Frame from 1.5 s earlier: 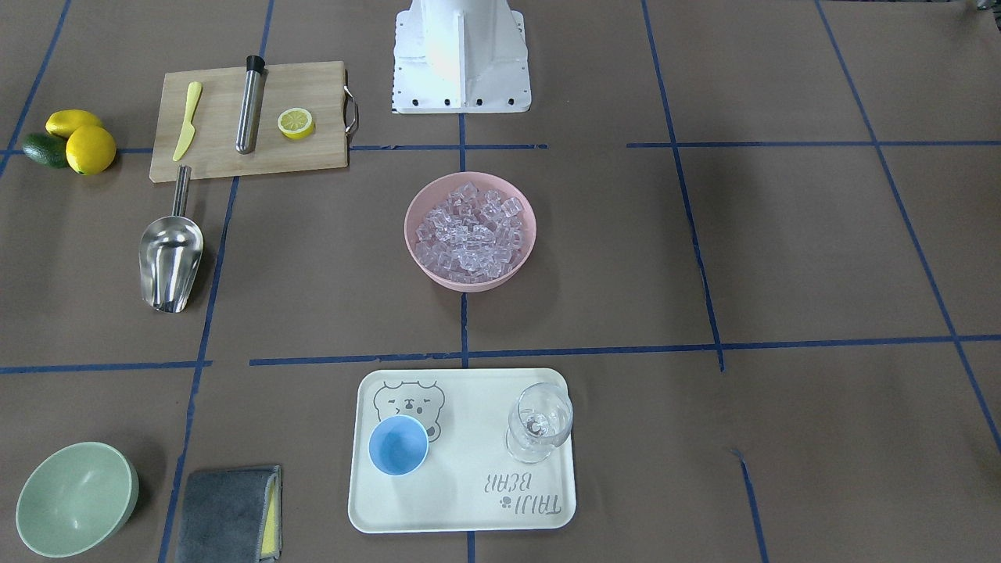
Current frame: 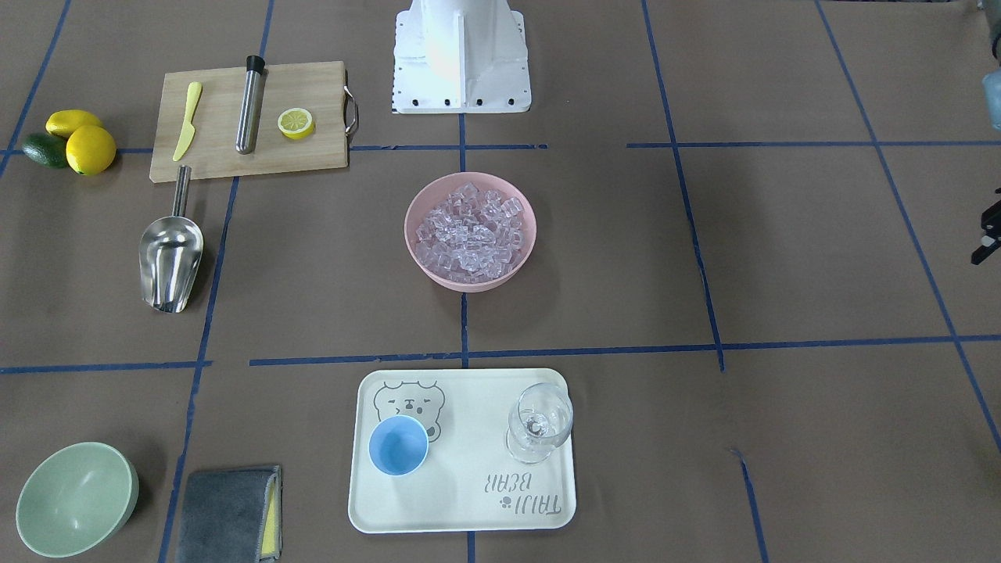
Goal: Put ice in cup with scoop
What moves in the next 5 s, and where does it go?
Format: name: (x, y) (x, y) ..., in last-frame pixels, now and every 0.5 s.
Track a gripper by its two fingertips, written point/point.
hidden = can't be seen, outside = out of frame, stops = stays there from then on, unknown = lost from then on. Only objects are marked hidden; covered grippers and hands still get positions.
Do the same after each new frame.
robot's left gripper: outside/(973, 263) (833, 308)/(789, 258) (654, 289)/(630, 238) (570, 279)/(558, 233) (541, 280)/(535, 235) stops
robot's right gripper: outside outside outside outside outside (51, 224)/outside (150, 196)/(87, 199) (188, 180)/(133, 181) (201, 184)/(154, 184) (210, 198)/(181, 198) (202, 199)/(183, 199)

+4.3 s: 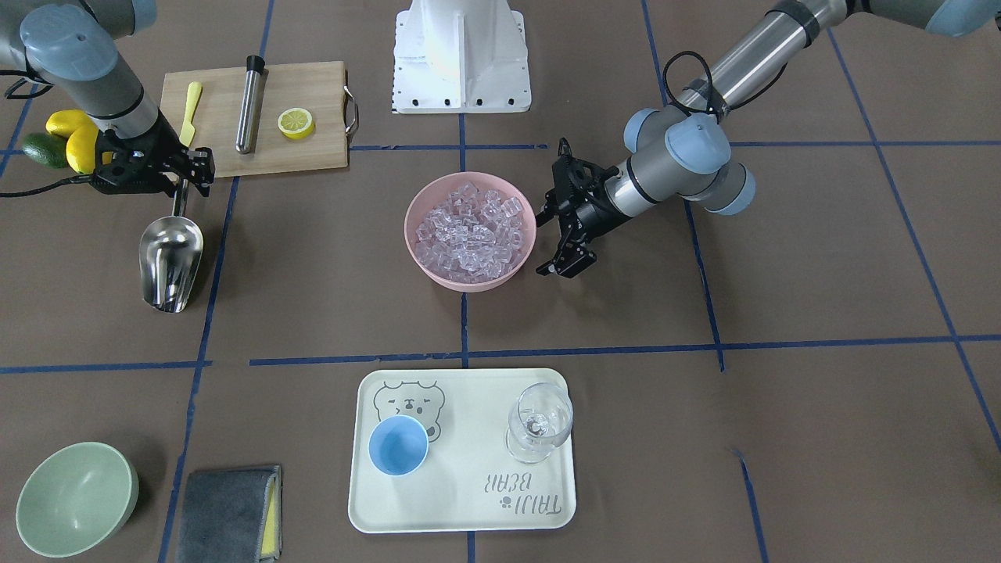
metal scoop: (172, 255) (171, 255) (171, 255) (171, 254) (173, 253) (176, 252) (197, 244) (219, 236) (259, 222) (314, 202) (370, 182)
robot's right gripper: (206, 193)/(173, 193) (205, 199)/(182, 199) (200, 199)/(181, 199) (195, 198)/(175, 198) (191, 198)/(179, 198) (190, 194)/(177, 196) (180, 200)/(168, 206) (178, 197)/(166, 205) (210, 170)/(200, 179) (243, 126)/(233, 135) (301, 114)/(292, 122)

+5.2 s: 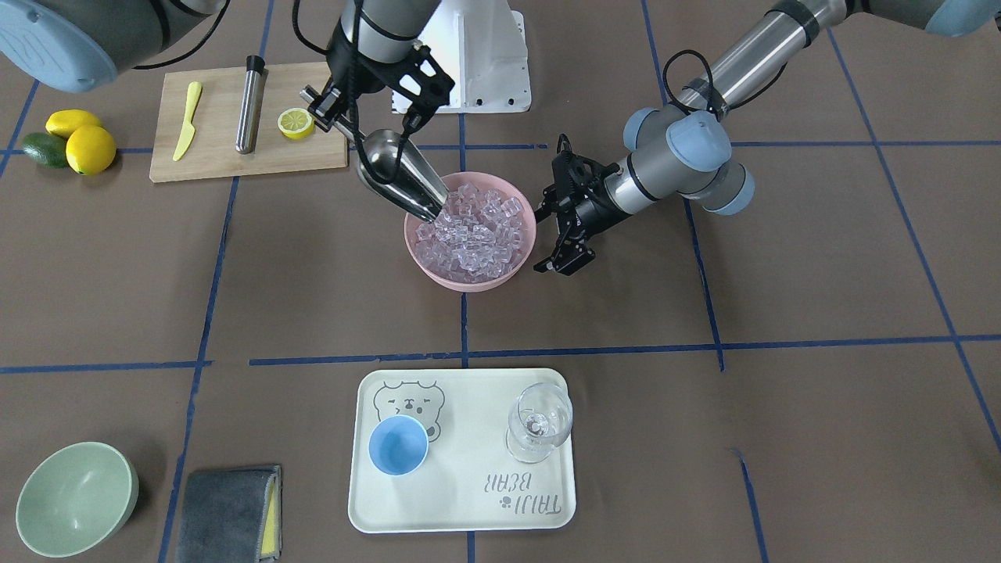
metal scoop: (397, 172) (407, 177) (416, 182) (425, 187) (433, 196) (441, 204) (448, 212) stops
robot's right gripper: (330, 118)/(322, 127) (358, 111)/(350, 120) (365, 117)/(358, 126) (371, 132)/(365, 141) (384, 148)/(378, 157) (390, 163)/(384, 172) (394, 176)/(388, 184) (389, 188)/(384, 197) (377, 186)/(372, 194) (382, 191)/(376, 199) (382, 196)/(375, 205)

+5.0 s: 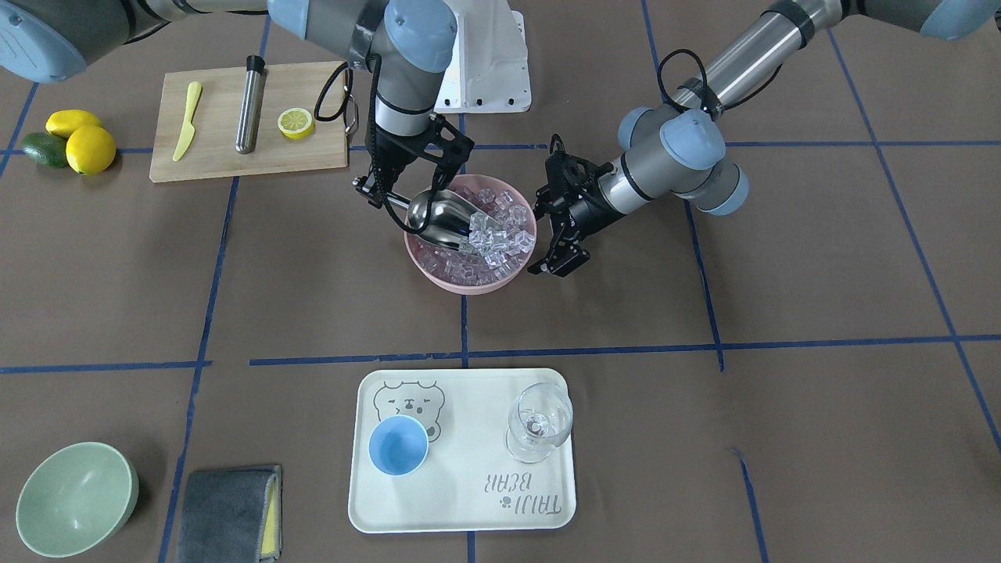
metal scoop: (444, 219) (443, 214) (438, 212) (397, 246) (358, 322) (337, 365) (330, 382) (321, 387) (313, 375) (314, 374) (307, 368)
portion of clear ice cubes: (488, 236) (473, 230) (455, 226) (407, 258) (367, 332) (349, 374) (346, 393) (362, 416) (397, 438) (402, 443) (405, 447)
robot's right gripper: (382, 197)/(376, 205) (384, 189)/(377, 197) (372, 192)/(364, 201) (328, 210)/(318, 219) (296, 267)/(284, 277) (251, 313)/(239, 324) (248, 318)/(235, 329) (245, 308)/(233, 320) (236, 290)/(223, 303) stops

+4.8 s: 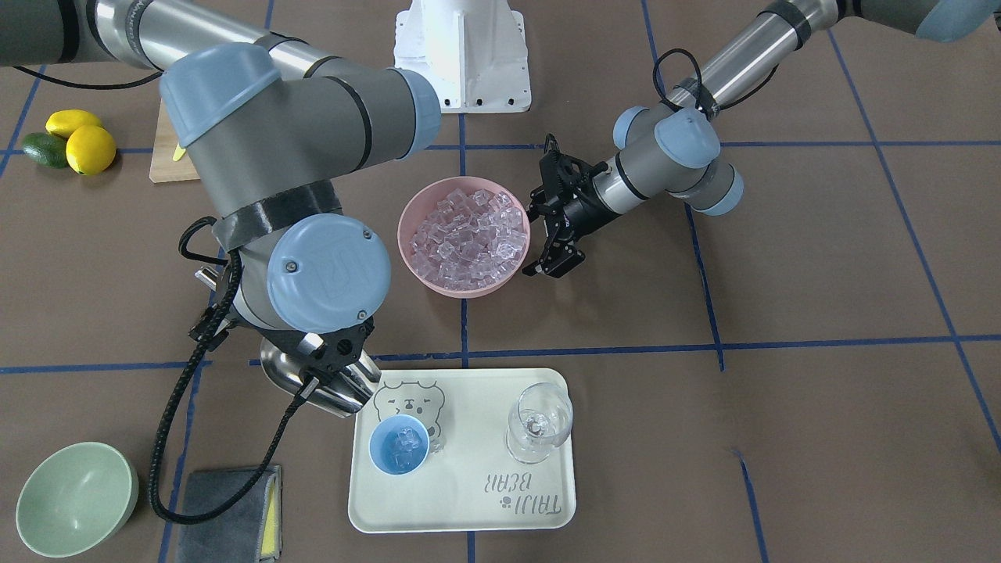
metal scoop: (314, 374) (293, 357) (272, 340) (251, 323) (216, 296) (180, 270) (143, 243) (152, 247) (164, 254) (171, 258) (171, 258)
robot's right gripper: (236, 289)/(223, 302) (236, 285)/(223, 297) (219, 274)/(205, 287) (195, 234)/(179, 244) (169, 171)/(151, 174) (157, 147)/(141, 147) (165, 166)/(150, 165) (176, 178)/(162, 177) (191, 195)/(178, 194) (196, 196)/(183, 195) (200, 197)/(184, 196)

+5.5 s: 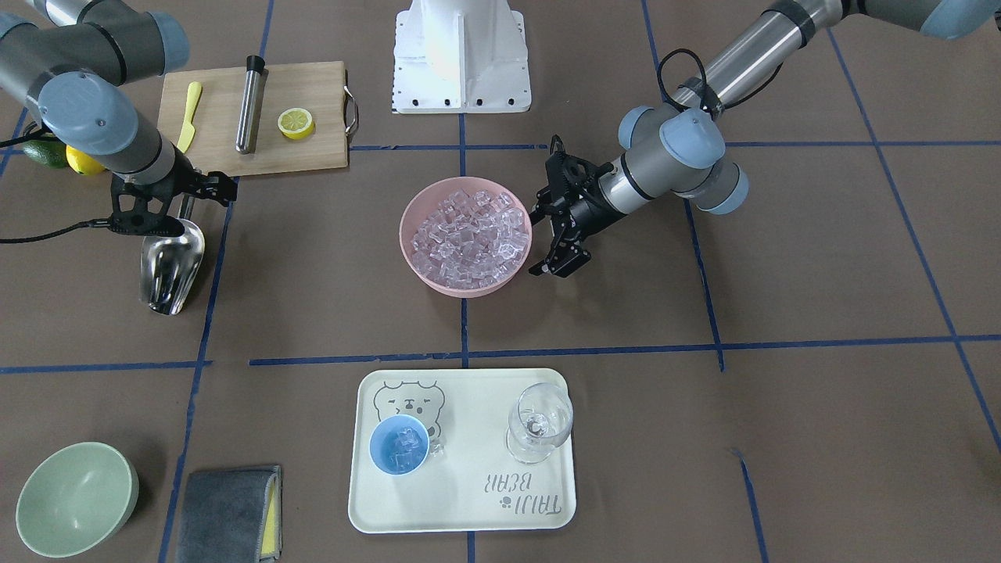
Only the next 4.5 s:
robot's left gripper: (529, 279)/(521, 235) (529, 279)/(521, 234) (535, 278)/(526, 234) (550, 285)/(540, 240) (612, 311)/(594, 260) (785, 352)/(736, 302) outside/(943, 296) outside outside outside
robot's right gripper: (223, 202)/(171, 199) (174, 236)/(109, 236) outside outside outside outside outside stops

